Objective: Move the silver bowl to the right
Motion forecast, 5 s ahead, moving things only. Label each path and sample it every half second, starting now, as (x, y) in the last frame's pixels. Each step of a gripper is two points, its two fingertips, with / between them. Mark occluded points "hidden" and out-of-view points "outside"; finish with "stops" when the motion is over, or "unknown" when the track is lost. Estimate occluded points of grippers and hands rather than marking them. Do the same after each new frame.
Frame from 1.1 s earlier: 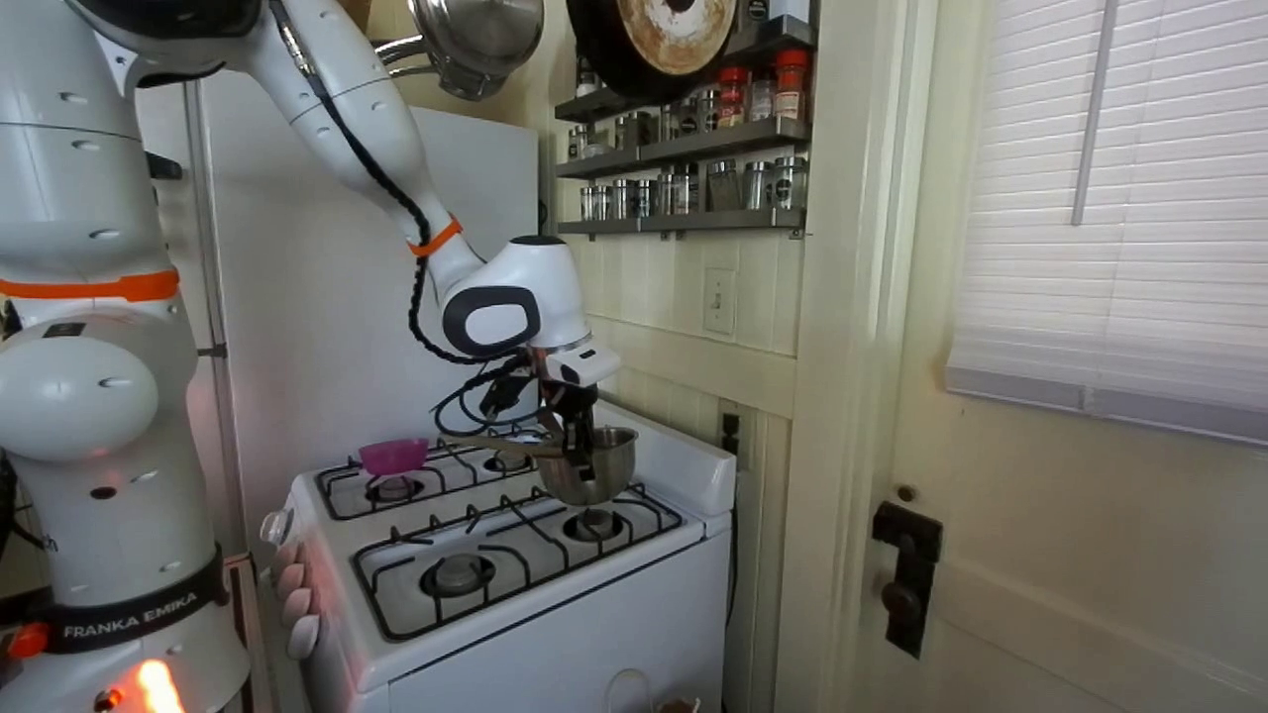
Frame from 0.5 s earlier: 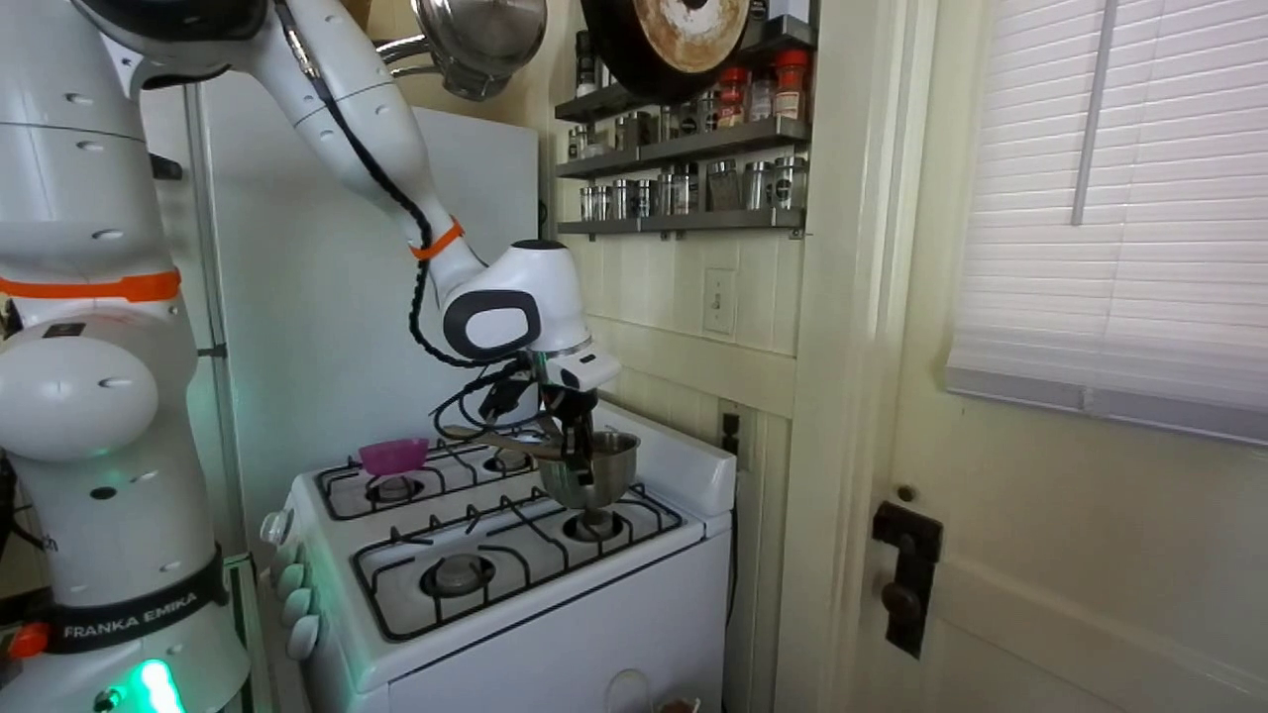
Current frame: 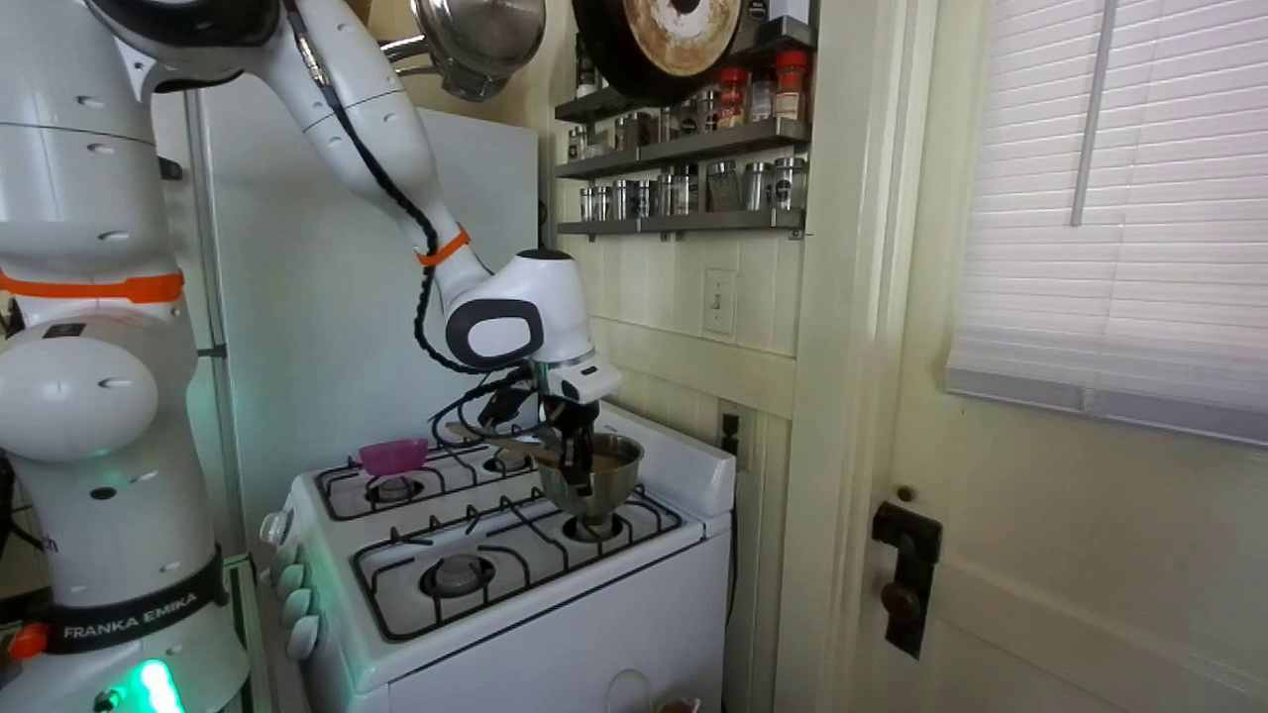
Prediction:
gripper: (585, 495)/(587, 489) (583, 492)/(584, 487) (588, 481)/(592, 459) (585, 455)/(588, 425) (578, 443)/(572, 415) (580, 439)/(574, 411) (572, 435)/(566, 406) (549, 438)/(544, 408) (541, 459)/(539, 430) (541, 455)/(539, 435) (545, 444)/(545, 441)

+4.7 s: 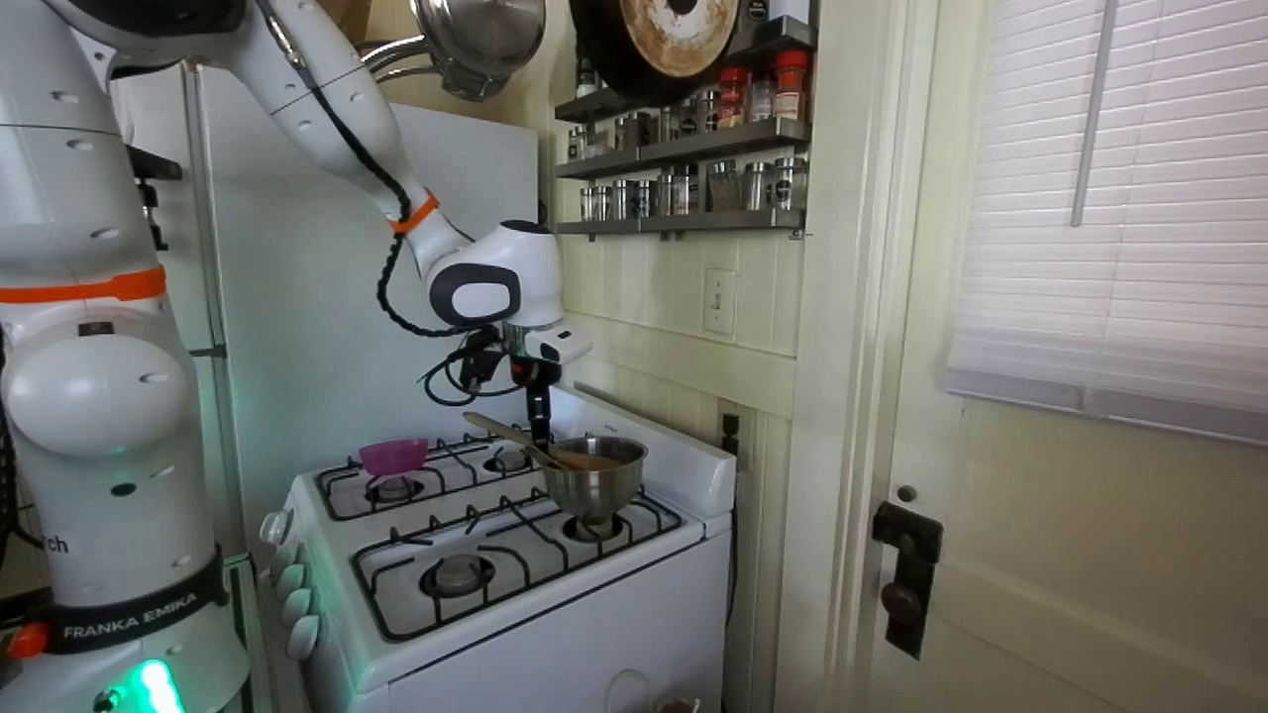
silver bowl: (592, 477) (594, 477) (594, 477) (594, 477) (594, 477) (594, 477) (591, 476) (593, 475) (606, 474) (619, 466) (622, 464)
wooden spoon: (543, 448) (543, 448) (543, 448) (543, 448) (543, 448) (543, 448) (541, 449) (542, 449) (553, 443) (555, 421) (535, 408)
gripper: (542, 452)/(541, 439) (549, 437)/(549, 436) (530, 427)/(528, 413) (525, 424)/(525, 395) (504, 448)/(512, 420) (507, 451)/(514, 423) (511, 457)/(516, 433) (517, 451)/(518, 442) (520, 445)/(521, 438) (520, 419)/(520, 411) (508, 403)/(508, 396)

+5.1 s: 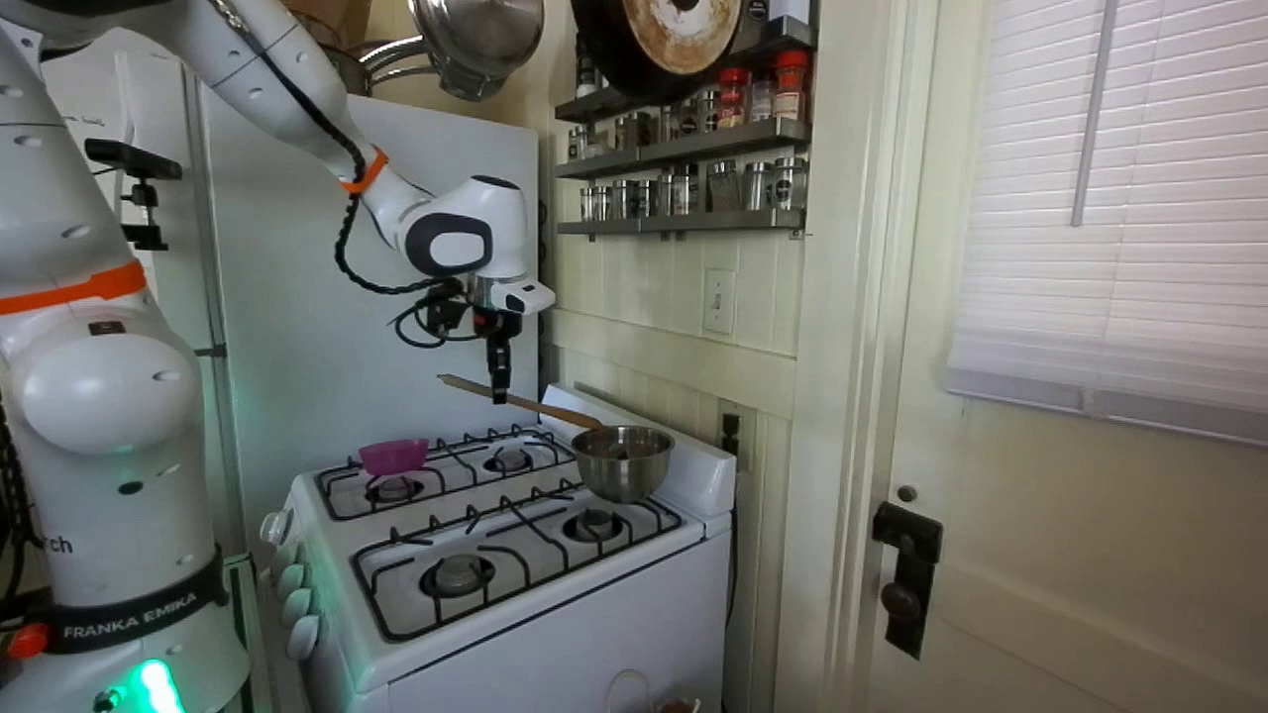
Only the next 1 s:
wooden spoon: (529, 404) (493, 443) (481, 493)
gripper: (500, 403)/(499, 396) (485, 412)/(481, 405) (480, 440)/(476, 433)

